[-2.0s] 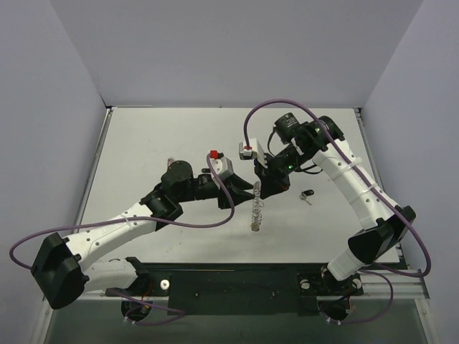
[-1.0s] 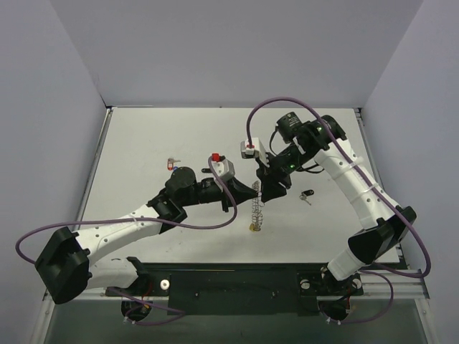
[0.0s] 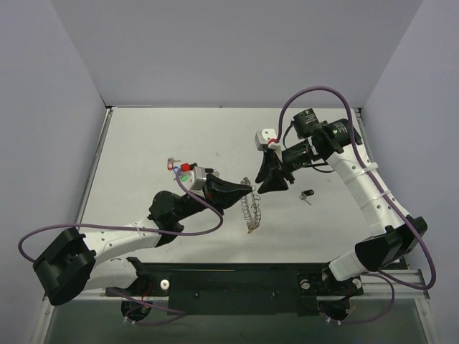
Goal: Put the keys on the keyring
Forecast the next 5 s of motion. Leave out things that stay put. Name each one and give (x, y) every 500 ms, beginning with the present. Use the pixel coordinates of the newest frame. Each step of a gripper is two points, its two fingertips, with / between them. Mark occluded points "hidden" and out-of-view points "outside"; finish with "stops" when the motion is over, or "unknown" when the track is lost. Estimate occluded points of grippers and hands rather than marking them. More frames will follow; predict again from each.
robot's left gripper: (251, 188)/(251, 188) (251, 188)/(251, 188) (252, 188)/(252, 188) (237, 177)/(244, 192) (250, 183)/(253, 192) (257, 183)/(259, 190) (259, 187)/(260, 190) (256, 192)/(256, 192) stops
robot's right gripper: (258, 191)/(256, 182) (254, 191)/(253, 187) (253, 191)/(253, 189) (259, 193)/(259, 191) (263, 191)/(263, 189) (263, 191)/(262, 189) (262, 191)/(262, 189) (265, 194)/(264, 183) (268, 197)/(264, 184) (261, 196)/(258, 187) (258, 194)/(256, 189)

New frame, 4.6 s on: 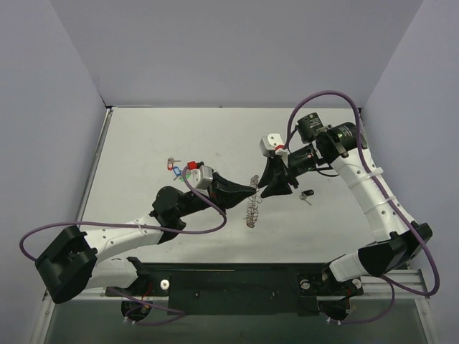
large wire keyring with yellow tag: (253, 201) (254, 204) (254, 202) (254, 202) (252, 201) (253, 200) (253, 200) (250, 203) (244, 208) stops
robot's left gripper: (255, 190)/(255, 190) (255, 190)/(255, 190) (255, 189)/(255, 189) (255, 189)/(255, 189) (251, 183)/(253, 190) (247, 183)/(251, 192) (253, 182)/(254, 187) (255, 186)/(255, 186) (247, 194)/(247, 194) (241, 199)/(241, 199) (239, 194)/(239, 194)
robot's right gripper: (261, 196)/(258, 187) (257, 194)/(256, 190) (257, 192)/(256, 188) (256, 190)/(256, 188) (256, 187)/(255, 185) (256, 187)/(255, 185) (256, 188)/(256, 186) (257, 191)/(256, 182) (284, 196)/(289, 174) (295, 202)/(303, 187) (298, 202)/(305, 190)

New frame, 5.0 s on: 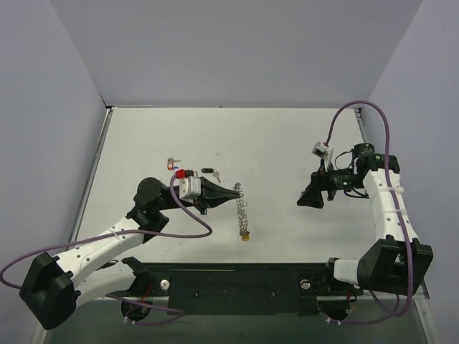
large wire keyring with yellow tag: (242, 211) (232, 197) (230, 189) (223, 193) (223, 189) (219, 198) (220, 196) (223, 190) (221, 197) (219, 200) (228, 205)
key with black tag: (306, 196) (306, 196) (306, 196) (306, 196) (306, 196) (306, 196) (306, 196) (306, 196) (306, 194) (299, 177) (285, 186)
robot's left gripper: (239, 194)/(239, 194) (236, 184)/(236, 184) (229, 172)/(229, 172) (217, 173)/(217, 173) (217, 177)/(217, 177) (217, 178)/(217, 178) (217, 178)/(217, 178) (217, 178)/(217, 178) (217, 178)/(217, 178) (220, 185)/(220, 185) (231, 169)/(231, 169)
robot's right gripper: (298, 203)/(305, 190) (300, 198)/(309, 188) (312, 183)/(330, 183) (305, 192)/(313, 190) (303, 190)/(310, 188) (302, 192)/(307, 190) (302, 194)/(305, 192) (302, 193)/(305, 193) (302, 194)/(304, 193) (307, 174)/(309, 174) (300, 159)/(301, 157)

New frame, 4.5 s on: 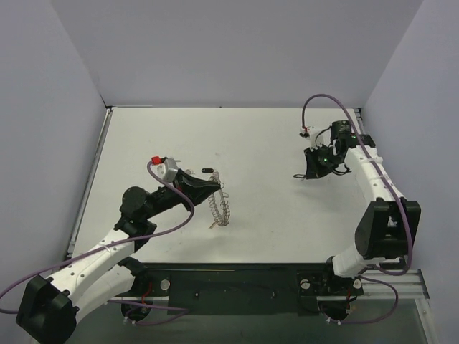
large wire keyring with yellow tag: (219, 200) (227, 205) (236, 209) (243, 212) stops
key with black tag: (301, 176) (286, 185) (271, 194) (258, 202) (255, 205) (253, 204) (253, 202) (251, 203) stops
robot's left gripper: (220, 184)/(220, 184) (230, 170)/(230, 170) (239, 188)/(239, 188) (245, 201)/(245, 201) stops
robot's right gripper: (306, 178)/(308, 177) (304, 155)/(305, 153) (266, 202)/(266, 200) (262, 199)/(261, 196) (257, 204)/(256, 202) (254, 202)/(254, 200) (254, 201)/(254, 198) (251, 200)/(251, 197) stops

